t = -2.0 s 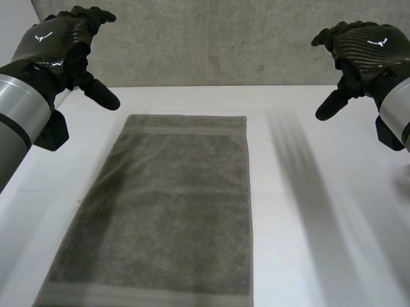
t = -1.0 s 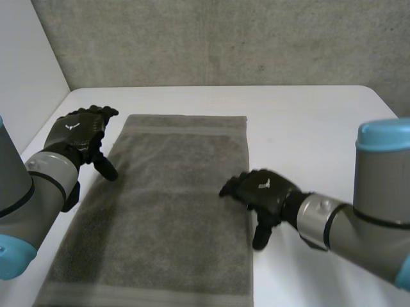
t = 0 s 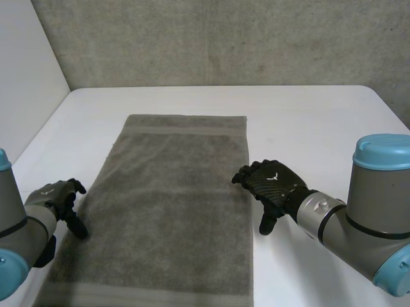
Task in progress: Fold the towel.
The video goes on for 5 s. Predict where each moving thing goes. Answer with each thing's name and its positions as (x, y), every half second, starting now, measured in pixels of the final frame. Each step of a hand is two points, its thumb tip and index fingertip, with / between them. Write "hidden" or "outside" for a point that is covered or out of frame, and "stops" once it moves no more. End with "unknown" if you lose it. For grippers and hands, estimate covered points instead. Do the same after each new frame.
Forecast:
gray towel: (165, 211) (165, 211) (165, 212) (174, 216) (188, 222) (211, 193) (238, 194) (246, 170) (240, 116) (225, 189) (219, 189)
left robot hand: (84, 235)/(85, 191) (86, 233)/(88, 205) (85, 222)/(90, 211) (117, 238)/(124, 227) (165, 268)/(175, 258) (149, 168)/(159, 152) (188, 166)/(196, 114) (192, 153)/(199, 133) (160, 107)/(167, 95) (142, 221)/(163, 173) (152, 190)/(174, 149)
right robot hand: (265, 232)/(234, 181) (265, 235)/(234, 184) (265, 235)/(234, 185) (245, 221)/(209, 176) (213, 200)/(170, 163) (238, 90)/(224, 64) (271, 118)/(256, 92) (288, 105)/(275, 79) (297, 133)/(286, 114) (296, 240)/(267, 187) (270, 205)/(228, 161)

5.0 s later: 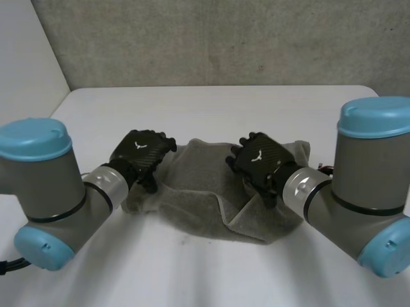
gray towel: (219, 189) (219, 188) (225, 178) (244, 169) (221, 191) (220, 150) (223, 161) (223, 168) (219, 146) (215, 124) (214, 132)
left robot hand: (152, 190)/(174, 149) (156, 204)/(182, 156) (172, 203)/(196, 158) (167, 186)/(181, 163) (150, 185)/(166, 160) (149, 158)/(159, 136) (134, 179)/(154, 145) (117, 180)/(143, 140) (101, 135)/(123, 102) (85, 89)/(103, 64) (84, 101)/(99, 80)
right robot hand: (270, 205)/(228, 161) (264, 198)/(236, 173) (282, 165)/(255, 139) (305, 144)/(279, 117) (287, 187)/(263, 168) (272, 180)/(249, 156) (269, 207)/(249, 185) (281, 207)/(261, 185) (310, 150)/(288, 125) (339, 94)/(316, 65) (322, 123)/(300, 96)

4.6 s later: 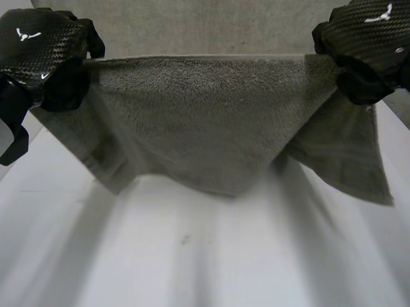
gray towel: (214, 120) (214, 135) (214, 150) (210, 166) (196, 184) (193, 189) (192, 187) (211, 130) (209, 124) (207, 119) (205, 113)
left robot hand: (82, 80)/(99, 56) (85, 106)/(99, 86) (88, 132)/(98, 115) (88, 155)/(96, 142) (76, 171)/(86, 158) (72, 177)/(83, 162) (74, 178)/(84, 163) (31, 110)/(45, 96) (57, 115)/(69, 102) (84, 121)/(94, 109) (111, 126)/(118, 115)
right robot hand: (345, 83)/(321, 53) (317, 133)/(295, 107) (289, 182)/(268, 160) (265, 218)/(244, 196) (259, 197)/(225, 161) (254, 183)/(224, 159) (244, 180)/(227, 167) (349, 91)/(329, 63) (335, 101)/(317, 75) (321, 111)/(305, 87) (307, 122)/(293, 100)

